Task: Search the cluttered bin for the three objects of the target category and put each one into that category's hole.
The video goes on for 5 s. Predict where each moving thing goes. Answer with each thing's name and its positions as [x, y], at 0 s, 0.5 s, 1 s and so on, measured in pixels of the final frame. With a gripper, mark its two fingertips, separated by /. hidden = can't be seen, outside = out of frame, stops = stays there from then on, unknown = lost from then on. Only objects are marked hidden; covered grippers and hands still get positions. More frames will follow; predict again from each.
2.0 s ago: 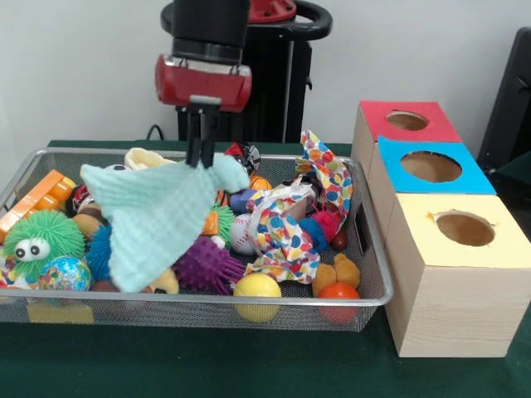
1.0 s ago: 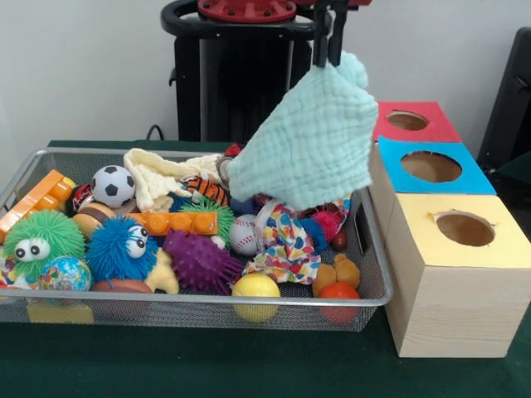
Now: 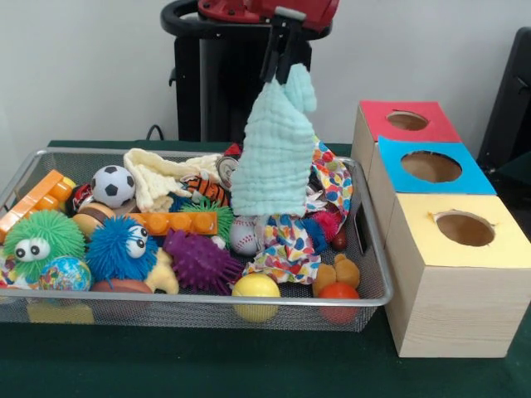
mint green cloth: [275, 149] [251, 165] [241, 173] [232, 179] [227, 181] [225, 185] [221, 192] [220, 199] [221, 202] [220, 204] [219, 206]
gripper: [269, 77]/[269, 77] [238, 96]/[238, 96] [223, 108]/[223, 108] [200, 118]/[200, 118] [191, 120]/[191, 120] [190, 124]/[190, 124] [193, 137]/[193, 137] [215, 154]/[215, 154] [221, 154]/[221, 154] [237, 157]/[206, 151] [235, 156]/[204, 150]

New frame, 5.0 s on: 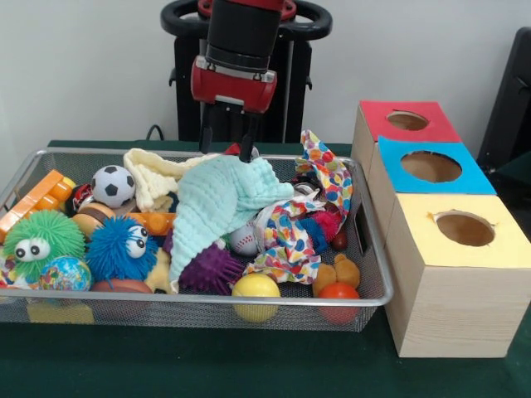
gripper: [235, 156]/[204, 150] [225, 162]/[195, 155] [172, 164]/[142, 153] [144, 170]/[114, 159] [146, 179]/[115, 172] [144, 180]/[112, 173] [141, 188]/[110, 183] [134, 190]/[102, 184] [98, 190]/[65, 179] [88, 187]/[55, 175] [89, 193]/[56, 182]

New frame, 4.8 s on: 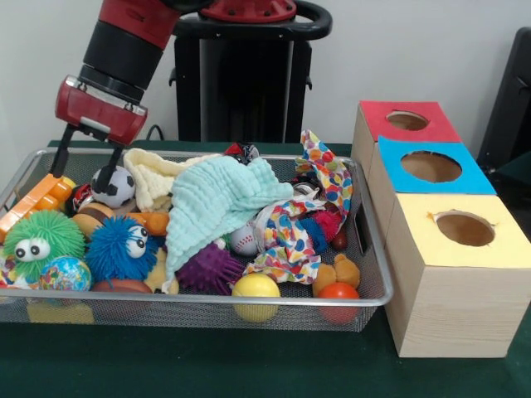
gripper: [88, 188]/[55, 176] [90, 202]/[57, 191] [92, 211]/[59, 201] [92, 201]/[59, 190] [75, 196]/[42, 185] [60, 191]/[27, 180] [45, 184]/[12, 174] [38, 183]/[5, 173] [56, 178]/[25, 170] [74, 180]/[45, 172] [67, 180]/[38, 172]

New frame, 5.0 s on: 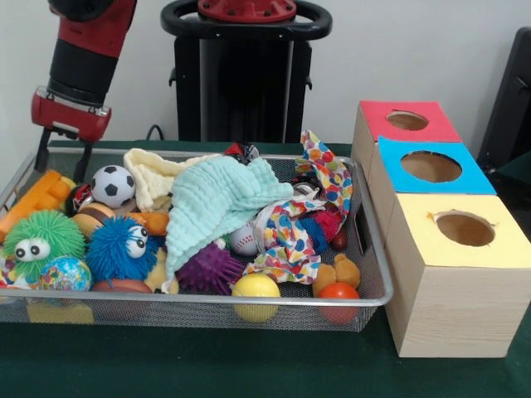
small soccer ball: [113, 186] [113, 186] [113, 186] [113, 186] [114, 187] [116, 187] [119, 188] [125, 191] [133, 195] [139, 198] [139, 199]
yellow ball: [60, 194] [60, 194] [62, 194] [70, 192] [78, 191] [85, 190] [85, 190] [84, 190] [80, 190] stops
gripper: [67, 180]/[38, 172] [35, 166]/[6, 155] [43, 172]/[17, 162] [68, 174]/[42, 166] [88, 176]/[62, 169] [108, 180]/[84, 173] [107, 181]/[82, 172] [112, 180]/[86, 170] [120, 175]/[92, 164] [131, 173]/[101, 163] [132, 175]/[101, 165]

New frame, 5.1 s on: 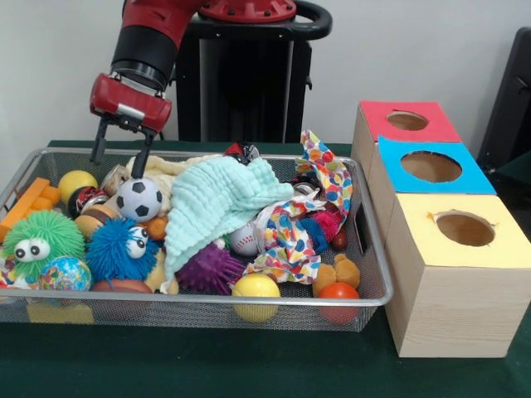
small soccer ball: [139, 199] [129, 195] [123, 191] stops
gripper: [133, 176]/[102, 165] [134, 166]/[104, 156] [167, 121]/[138, 115] [159, 104]/[130, 98] [133, 101]/[104, 93] [153, 116]/[126, 112] [179, 133]/[154, 132] [187, 138]/[163, 138] [186, 139]/[163, 139] [189, 142]/[166, 141] [193, 144]/[170, 144]

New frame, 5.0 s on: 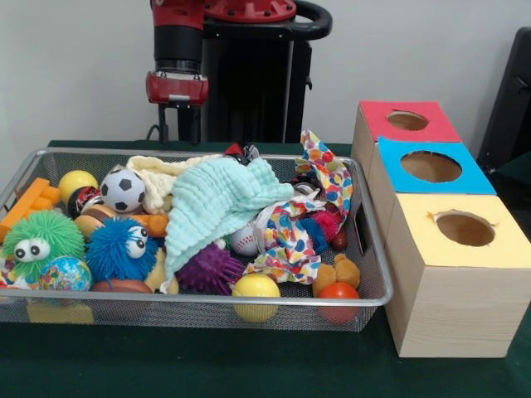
gripper: [193, 144]/[170, 144] [205, 147]/[183, 148] [214, 151]/[192, 153] [213, 156]/[190, 157] [206, 160]/[183, 161] [192, 162]/[168, 161] [195, 151]/[171, 150] [191, 150]/[166, 148] [182, 149]/[157, 148] [169, 148]/[142, 145] [183, 161]/[156, 159]

